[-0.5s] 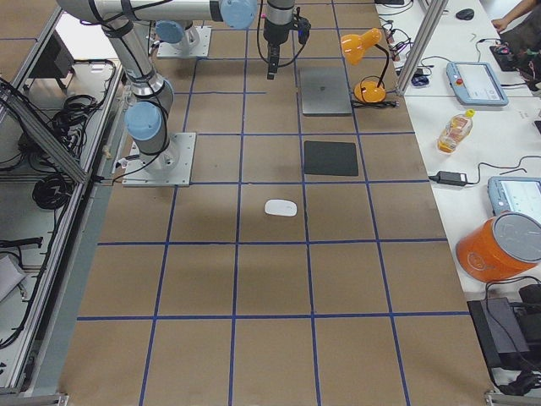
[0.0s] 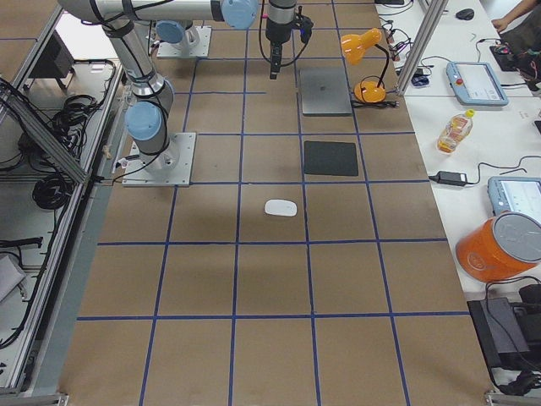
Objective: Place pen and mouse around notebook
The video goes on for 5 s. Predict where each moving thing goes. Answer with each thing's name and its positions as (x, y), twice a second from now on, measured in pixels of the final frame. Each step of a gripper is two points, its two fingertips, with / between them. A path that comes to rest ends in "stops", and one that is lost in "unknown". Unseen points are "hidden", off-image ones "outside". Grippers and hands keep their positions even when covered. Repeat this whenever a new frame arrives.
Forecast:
pink pen: hidden hidden (272, 17) (272, 17) (272, 17) (272, 17) (272, 17) (280, 24) (281, 41) (278, 63) (275, 84)
robot's left gripper: outside outside outside (278, 4)/(275, 13) (276, 11)/(274, 18) (275, 17)/(274, 18) (274, 18)/(274, 19) (281, 22)/(282, 23) (285, 45)/(287, 46) (276, 69)/(280, 69) (273, 85)/(277, 86)
robot's right gripper: (273, 61)/(273, 79) (276, 63)/(275, 81) (284, 90)/(280, 109) (286, 147)/(283, 169) (289, 177)/(285, 199) (288, 186)/(285, 208) (287, 192)/(283, 213) (286, 195)/(282, 216) (284, 197)/(280, 217) stops

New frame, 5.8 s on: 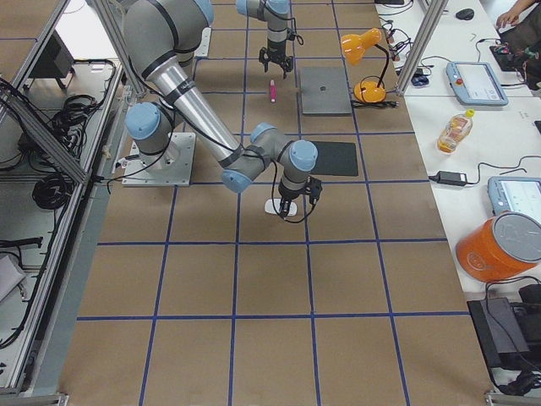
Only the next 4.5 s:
white computer mouse: (281, 207) (297, 192) (310, 179) (320, 168) (330, 157) (334, 154) stops
robot's left gripper: (268, 71)/(285, 77) (274, 29)/(283, 40) outside/(288, 4) outside stops
robot's right gripper: (284, 202)/(281, 215) (295, 192)/(294, 206) (315, 159)/(315, 171) (332, 146)/(332, 158) (337, 147)/(337, 158) (336, 148)/(336, 160) (336, 135)/(337, 153) (316, 100)/(316, 118) (291, 73)/(289, 91) (286, 68)/(285, 85)

